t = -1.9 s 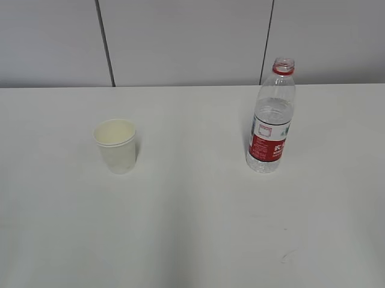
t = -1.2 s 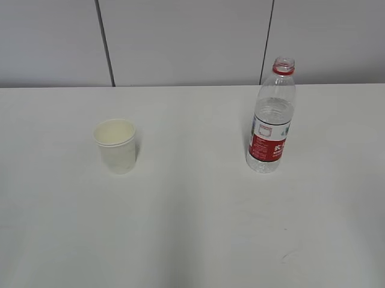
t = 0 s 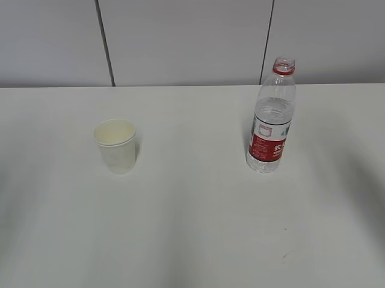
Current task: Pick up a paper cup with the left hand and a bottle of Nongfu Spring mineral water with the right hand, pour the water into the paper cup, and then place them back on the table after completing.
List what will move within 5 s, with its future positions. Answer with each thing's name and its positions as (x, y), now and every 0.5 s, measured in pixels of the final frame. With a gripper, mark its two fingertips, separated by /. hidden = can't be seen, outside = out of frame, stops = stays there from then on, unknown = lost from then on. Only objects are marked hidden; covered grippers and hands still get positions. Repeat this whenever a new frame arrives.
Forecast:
robot's left gripper: outside outside/(1, 83) (36, 131)/(60, 138) (60, 161)/(80, 170) (63, 161)/(84, 171) (58, 133)/(88, 145) (93, 146)/(119, 158) (117, 145)/(140, 155) (119, 144)/(136, 151) stops
robot's right gripper: outside (368, 68)/outside (353, 80)/outside (351, 79)/outside (354, 69)/outside (355, 64)/outside (358, 54)/outside (360, 48)/outside (356, 51)/outside (321, 80)/(356, 70) (309, 98)/(342, 89)

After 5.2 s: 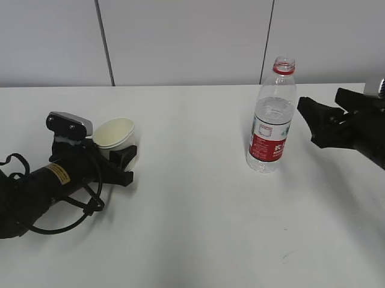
white paper cup: (117, 144) (117, 144) (117, 144) (117, 144) (117, 144) (122, 146) (144, 152) (167, 155) (178, 150) (193, 146) (198, 149)
clear water bottle with red label: (271, 120) (271, 120) (271, 119) (271, 118) (271, 116) (271, 115) (271, 115) (270, 115) (271, 115) (269, 114) (260, 112)
robot's left gripper: (119, 144)/(134, 150) (119, 144)/(134, 150) (119, 144)/(134, 150) (119, 144)/(134, 149) (119, 144)/(134, 149) (123, 145)/(138, 152) (147, 148)/(160, 156) (175, 153)/(188, 163) (181, 150)/(193, 159) (202, 142)/(214, 152) (204, 146)/(216, 156)
robot's right gripper: (303, 104)/(335, 96) (289, 116)/(318, 109) (277, 124)/(308, 115) (260, 130)/(288, 121) (250, 123)/(276, 115) (252, 120)/(270, 114) (252, 121)/(269, 115) (250, 122)/(267, 115) (251, 123)/(268, 114) (259, 125)/(275, 111) (241, 122)/(252, 102)

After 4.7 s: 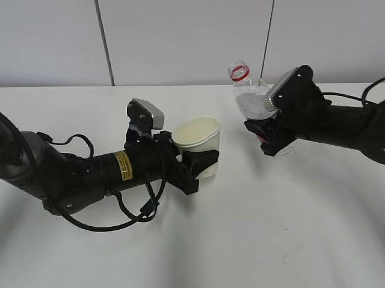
white paper cup: (199, 147) (197, 150) (199, 147) (199, 148) (199, 148) (199, 149) (202, 151) stops
clear water bottle with red label: (265, 113) (257, 111) (257, 105) (261, 96) (261, 96) (261, 96) (262, 96) (261, 95) stops
robot's left gripper: (204, 145)/(217, 155) (203, 149)/(215, 158) (203, 146)/(215, 155) (203, 147)/(215, 156) (203, 147)/(215, 157) (203, 147)/(216, 157) (206, 150)/(218, 160) (208, 150)/(220, 161) (208, 150)/(220, 161) (208, 150)/(220, 161) (210, 152)/(221, 164)
robot's right gripper: (248, 124)/(262, 107) (242, 124)/(252, 102) (244, 114)/(252, 91) (249, 104)/(256, 80) (253, 106)/(257, 82) (255, 107)/(257, 82) (256, 106)/(257, 82) (256, 104)/(255, 80) (254, 101)/(252, 77) stops

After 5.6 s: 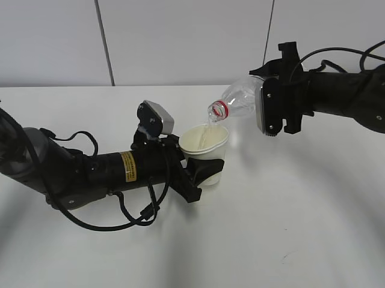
white paper cup: (205, 154) (205, 154) (205, 154) (205, 155) (205, 155) (204, 155) (202, 155) (200, 151) (196, 146) (191, 142) (159, 132)
clear water bottle with red label: (259, 92) (259, 92) (259, 92) (259, 92) (259, 91) (259, 91) (260, 90) (261, 88) (266, 83) (279, 77) (277, 80)
robot's left gripper: (210, 152)/(221, 164) (210, 152)/(221, 164) (210, 153)/(221, 164) (210, 153)/(221, 164) (210, 153)/(221, 164) (209, 155)/(221, 167) (208, 152)/(219, 163) (207, 151)/(219, 162) (202, 143)/(214, 153) (198, 142)/(210, 152) (164, 128)/(176, 135)
robot's right gripper: (255, 98)/(252, 74) (255, 98)/(252, 74) (255, 97)/(252, 74) (255, 97)/(252, 74) (255, 97)/(252, 73) (254, 97)/(252, 73) (253, 100)/(254, 75) (249, 99)/(259, 77) (249, 98)/(264, 81) (261, 85)/(280, 75) (260, 86)/(279, 77)

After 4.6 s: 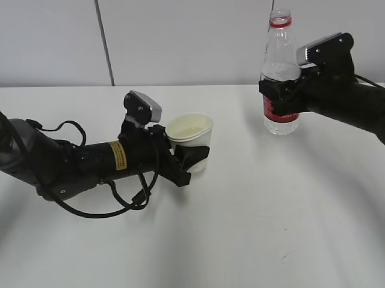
white paper cup: (190, 142) (154, 130) (133, 126) (127, 127) stops
clear water bottle with red label: (280, 77) (277, 80) (273, 90) (271, 95) (271, 95) (271, 95) (271, 95) (272, 99) (272, 103) (272, 106) (271, 107)
robot's left gripper: (195, 141)/(207, 151) (159, 126)/(171, 134) (134, 129)/(146, 136) (128, 128)/(141, 134) (128, 127)/(141, 133) (128, 127)/(141, 133) (125, 126)/(143, 134) (120, 124)/(141, 133) (110, 130)/(133, 138) stops
robot's right gripper: (262, 86)/(280, 76) (259, 83)/(278, 76) (252, 100)/(269, 94) (252, 101)/(268, 95) (252, 100)/(268, 95) (252, 100)/(268, 95) (252, 100)/(268, 95) (252, 100)/(268, 95) (252, 100)/(269, 94) (253, 112)/(270, 107) (253, 112)/(269, 107)

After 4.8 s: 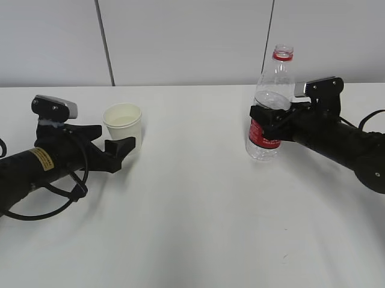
robot's left gripper: (109, 132)/(131, 140) (109, 132)/(131, 140) (109, 132)/(131, 140) (109, 132)/(131, 140) (108, 128)/(131, 136) (98, 113)/(123, 122) (80, 81)/(107, 86) (71, 41)/(99, 43) (51, 27)/(80, 27) (22, 51)/(53, 51) outside/(28, 98)
robot's right gripper: (253, 112)/(269, 107) (250, 115)/(273, 108) (252, 124)/(277, 116) (263, 126)/(289, 119) (280, 127)/(309, 120) (294, 107)/(324, 99) (308, 68)/(341, 59) (327, 7)/(363, 1) outside (360, 11)/outside (362, 49)/outside

